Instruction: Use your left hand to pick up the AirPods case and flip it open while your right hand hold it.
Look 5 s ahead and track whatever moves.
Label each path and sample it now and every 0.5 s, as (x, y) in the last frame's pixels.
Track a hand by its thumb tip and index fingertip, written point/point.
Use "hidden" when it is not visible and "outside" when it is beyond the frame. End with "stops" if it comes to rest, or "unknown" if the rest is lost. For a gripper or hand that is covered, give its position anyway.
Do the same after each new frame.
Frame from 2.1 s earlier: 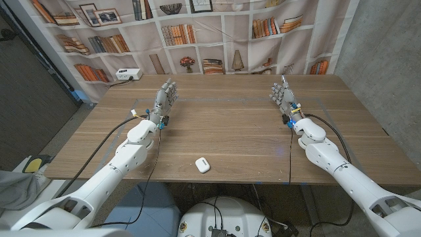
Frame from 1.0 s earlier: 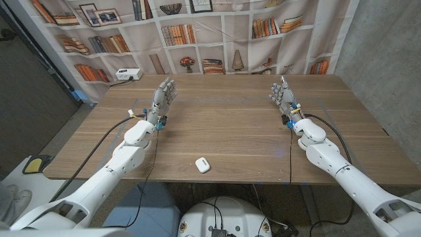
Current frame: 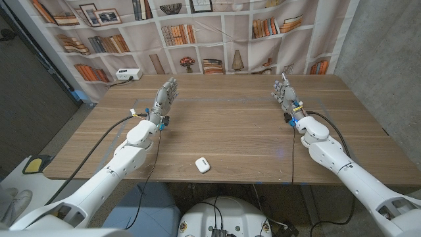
left robot hand: (172, 78)/(175, 80) (175, 79)/(178, 80) (178, 80)/(179, 81) (181, 80)/(181, 81) (186, 78)/(185, 80) (187, 78)/(185, 76) (189, 77)/(187, 73) (194, 79)/(191, 74) (198, 81)/(194, 74) (201, 83)/(196, 73) (205, 84)/(199, 70)

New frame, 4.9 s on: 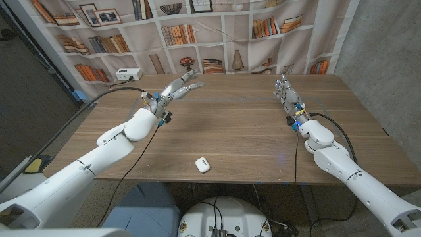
left robot hand: (204, 84)/(198, 70) (208, 85)/(201, 69) (212, 87)/(206, 69) (216, 91)/(211, 71) (219, 96)/(214, 74) (219, 98)/(216, 74) (221, 99)/(218, 72) (222, 101)/(221, 75) (223, 104)/(223, 77) (224, 108)/(226, 80) (225, 112)/(229, 83)

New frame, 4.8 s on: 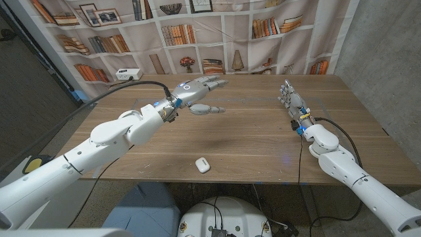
left robot hand: (225, 110)/(228, 82) (225, 114)/(230, 85) (224, 118)/(232, 89) (221, 121)/(231, 92) (219, 125)/(230, 98) (217, 127)/(231, 99) (216, 128)/(230, 101) (214, 130)/(230, 104) (214, 132)/(231, 107) (214, 135)/(233, 110) (214, 137)/(234, 113)

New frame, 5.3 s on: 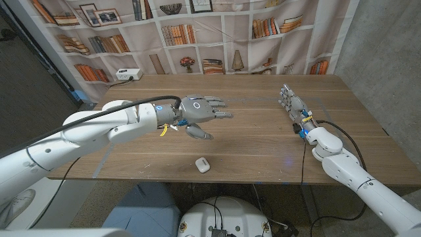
left robot hand: (213, 138)/(233, 116) (212, 139)/(232, 118) (212, 141)/(234, 120) (211, 144)/(234, 124) (210, 147)/(235, 130) (209, 150)/(235, 134) (208, 153)/(234, 138) (206, 156)/(233, 142) (203, 158)/(231, 145) (198, 157)/(226, 145) (195, 157)/(224, 146)

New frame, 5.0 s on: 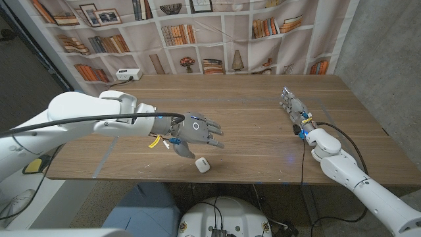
left robot hand: (195, 157)/(224, 146) (191, 157)/(221, 148) (188, 157)/(218, 149) (186, 158)/(216, 151) (184, 160)/(214, 154) (183, 162)/(212, 156) (181, 161)/(209, 155) (180, 162)/(207, 156) (181, 164)/(208, 157) (184, 165)/(210, 158) (186, 166)/(212, 159)

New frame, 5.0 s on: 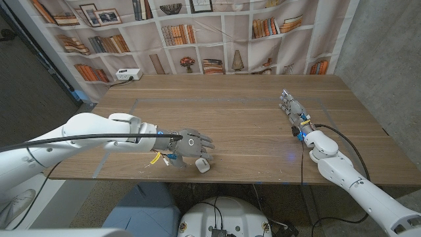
left robot hand: (186, 166)/(212, 159) (187, 166)/(213, 160) (189, 167)/(215, 161) (190, 168)/(216, 163) (190, 169)/(217, 164) (189, 169)/(216, 163) (190, 171)/(217, 164) (191, 171)/(218, 165) (192, 172)/(219, 165) stops

